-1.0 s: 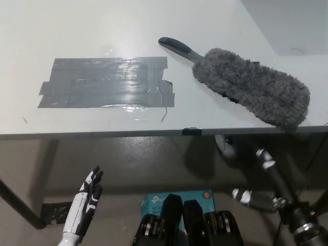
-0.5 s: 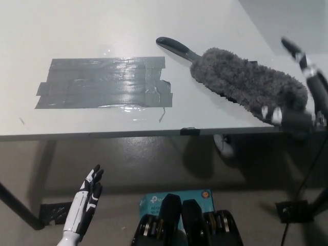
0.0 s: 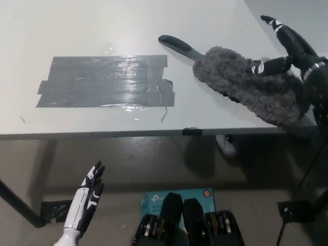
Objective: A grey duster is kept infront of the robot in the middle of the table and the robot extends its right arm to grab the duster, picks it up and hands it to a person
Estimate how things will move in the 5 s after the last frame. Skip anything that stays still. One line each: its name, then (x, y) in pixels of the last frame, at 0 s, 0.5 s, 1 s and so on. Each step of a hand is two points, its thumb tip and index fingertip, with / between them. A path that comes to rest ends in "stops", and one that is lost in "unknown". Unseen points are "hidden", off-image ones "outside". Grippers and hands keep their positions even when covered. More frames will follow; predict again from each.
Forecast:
grey fluffy duster: (243, 81) (243, 82) (240, 82) (240, 83) (239, 82) (238, 75) (247, 67) (237, 79) (224, 91) (213, 104) (209, 107)
left robot hand: (101, 182)/(100, 161) (107, 181)/(101, 158) (109, 180)/(102, 155) (109, 178)/(102, 154) (109, 176)/(103, 152) (110, 174)/(104, 150) stops
right robot hand: (248, 71)/(261, 17) (242, 85)/(253, 47) (241, 98)/(250, 60) (242, 105)/(250, 66) (245, 105)/(252, 71) (251, 93)/(257, 67) (253, 85)/(265, 63) (235, 89)/(247, 76) (221, 99)/(229, 93) (211, 113)/(216, 105) (207, 112)/(212, 104)
human hand: outside outside outside outside outside outside outside outside outside (192, 11)/(186, 12) (196, 41)/(176, 51)

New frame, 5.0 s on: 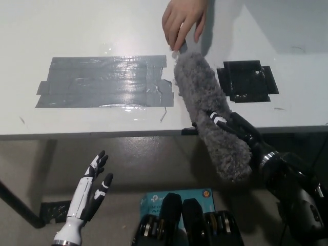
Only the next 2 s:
grey fluffy duster: (209, 107) (211, 92) (212, 79) hidden hidden
left robot hand: (111, 173)/(104, 151) (112, 171)/(104, 147) (113, 166)/(105, 143) (112, 165)/(105, 142) (110, 173)/(103, 150)
right robot hand: (207, 112)/(212, 104) (215, 97)/(214, 94) (227, 94)/(219, 93) (226, 120)/(228, 104) (229, 161)/(235, 132)
human hand: (196, 41)/(176, 51) (193, 30)/(178, 39) (197, 14)/(182, 23) outside outside

